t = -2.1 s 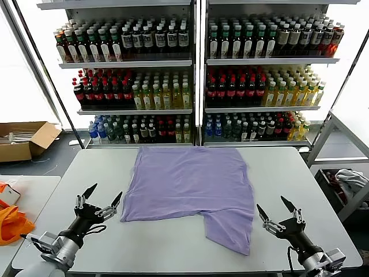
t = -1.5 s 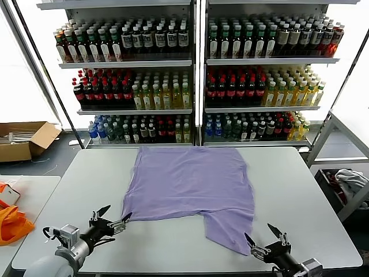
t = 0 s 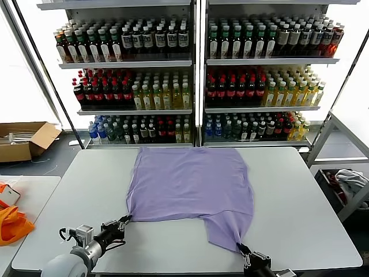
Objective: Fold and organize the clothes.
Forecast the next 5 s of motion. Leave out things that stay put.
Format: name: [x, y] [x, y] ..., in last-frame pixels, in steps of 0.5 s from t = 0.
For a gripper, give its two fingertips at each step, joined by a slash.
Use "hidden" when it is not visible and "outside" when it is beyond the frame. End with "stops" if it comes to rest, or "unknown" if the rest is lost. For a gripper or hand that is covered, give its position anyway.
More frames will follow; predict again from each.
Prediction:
purple T-shirt: [194, 188] [191, 195] [189, 195] [187, 189] [186, 185] [185, 183] [184, 183] [185, 183] [185, 183] [183, 189] [181, 209]
robot's left gripper: [130, 218]/[131, 218] [123, 221]/[125, 221] [116, 222]/[118, 222] [120, 203]/[122, 203] [127, 188]/[128, 188] [118, 183]/[124, 185] [109, 185]/[127, 189] [117, 196]/[132, 199] [125, 201]/[129, 201] [123, 211]/[125, 211] [115, 234]/[117, 234]
robot's right gripper: [238, 244]/[237, 245] [244, 247]/[242, 248] [242, 244]/[240, 245] [245, 210]/[243, 210] [239, 187]/[237, 187] [237, 174]/[225, 178] [250, 190]/[229, 194] [246, 206]/[233, 208] [239, 212]/[237, 212] [241, 219]/[240, 219] [244, 239]/[241, 240]

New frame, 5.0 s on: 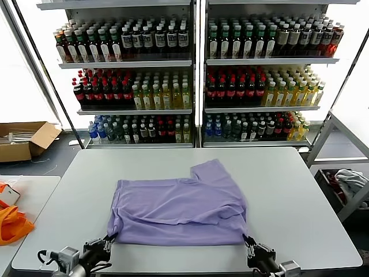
robot's left gripper: [115, 234]/[117, 234] [92, 230]/[110, 235] [93, 203]/[114, 210] [109, 187]/[127, 191] [114, 182]/[131, 185] [120, 185]/[130, 188] [127, 190]/[128, 190] [127, 191]/[128, 191] [127, 189]/[128, 190] [124, 181]/[126, 182] [120, 178]/[121, 178]
robot's right gripper: [244, 239]/[241, 240] [258, 225]/[242, 230] [255, 187]/[235, 194] [238, 169]/[221, 174] [224, 165]/[208, 169] [217, 167]/[208, 169] [216, 164]/[212, 165] [222, 164]/[209, 167] [212, 168]/[207, 169] [210, 164]/[209, 165] [216, 167]/[215, 167]

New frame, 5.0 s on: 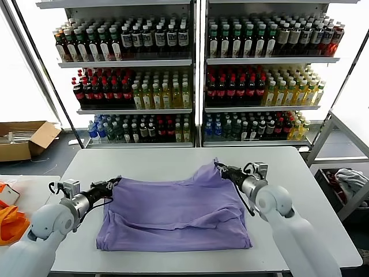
purple T-shirt: [176, 213] [175, 220] [175, 224] [174, 229] [174, 229] [175, 229] [161, 227] [146, 225] [99, 215] [117, 217] [126, 220]
robot's left gripper: [120, 177]/[121, 178] [118, 187]/[120, 188] [109, 205]/[111, 206] [88, 204]/[105, 206] [88, 224]/[113, 220] [99, 230]/[122, 226] [108, 229]/[117, 228] [84, 216]/[86, 215] [41, 184]/[43, 184] [92, 187]/[94, 187] [134, 204]/[136, 204]
robot's right gripper: [215, 166]/[214, 166] [223, 188]/[222, 188] [229, 216]/[226, 217] [263, 200]/[246, 204] [291, 199]/[265, 204] [301, 199]/[274, 204] [299, 196]/[272, 201] [295, 194]/[268, 199] [293, 194]/[266, 199] [289, 200]/[263, 204] [288, 200]/[261, 205]

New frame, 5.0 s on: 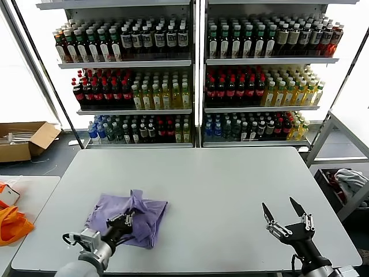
purple T-shirt: [127, 220] [127, 221] [127, 222] [128, 222] [129, 222] [127, 220] [89, 210] [69, 203] [119, 208] [140, 207] [140, 207]
robot's left gripper: [136, 205]/[138, 205] [146, 214]/[158, 217] [116, 193]/[139, 196] [89, 202]/[110, 201] [96, 211]/[113, 209] [103, 210]/[107, 210] [44, 186]/[46, 186] [63, 177]/[65, 177] [155, 202]/[157, 202] [166, 190]/[177, 191] [128, 171]/[148, 175]
robot's right gripper: [288, 200]/[262, 205] [286, 199]/[260, 203] [283, 197]/[257, 202] [281, 200]/[255, 205] [280, 201]/[254, 206] [282, 200]/[256, 204] [278, 199]/[253, 203] [279, 201]/[254, 204] [282, 204]/[257, 208] [268, 204]/[244, 207] [211, 201]/[190, 202]

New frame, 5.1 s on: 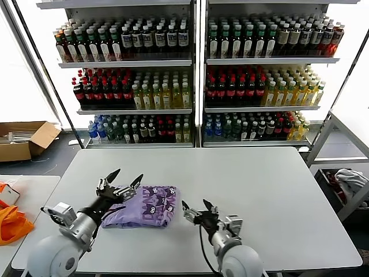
purple T-shirt: [140, 207] [140, 207] [147, 208] [154, 210] [172, 211] [176, 212] stops
robot's left gripper: [122, 169]/[144, 174] [116, 173]/[139, 178] [120, 175]/[142, 181] [121, 176]/[143, 182] [123, 178]/[145, 183] [120, 177]/[143, 182] [114, 179]/[137, 184] [112, 181]/[134, 184] [108, 180]/[131, 184] [91, 173]/[114, 176] [77, 169]/[102, 171]
robot's right gripper: [203, 202]/[182, 203] [182, 210]/[162, 212] [174, 215]/[167, 216] [184, 216]/[182, 216] [212, 214]/[209, 214] [227, 205]/[211, 209] [181, 195]/[159, 205] [175, 201]/[155, 212] [184, 183]/[162, 192] [235, 179]/[211, 185] [265, 182]/[240, 186]

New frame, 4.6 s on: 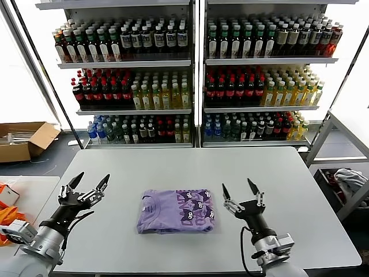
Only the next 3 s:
robot's left gripper: [87, 172]/[111, 174] [77, 170]/[102, 171] [76, 169]/[101, 170] [77, 169]/[101, 170] [76, 171]/[101, 172] [73, 170]/[98, 171] [71, 171]/[96, 172]
robot's right gripper: [244, 181]/[219, 185] [269, 182]/[243, 186] [277, 185]/[251, 189] [281, 183]/[255, 187] [286, 182]/[260, 185] stops

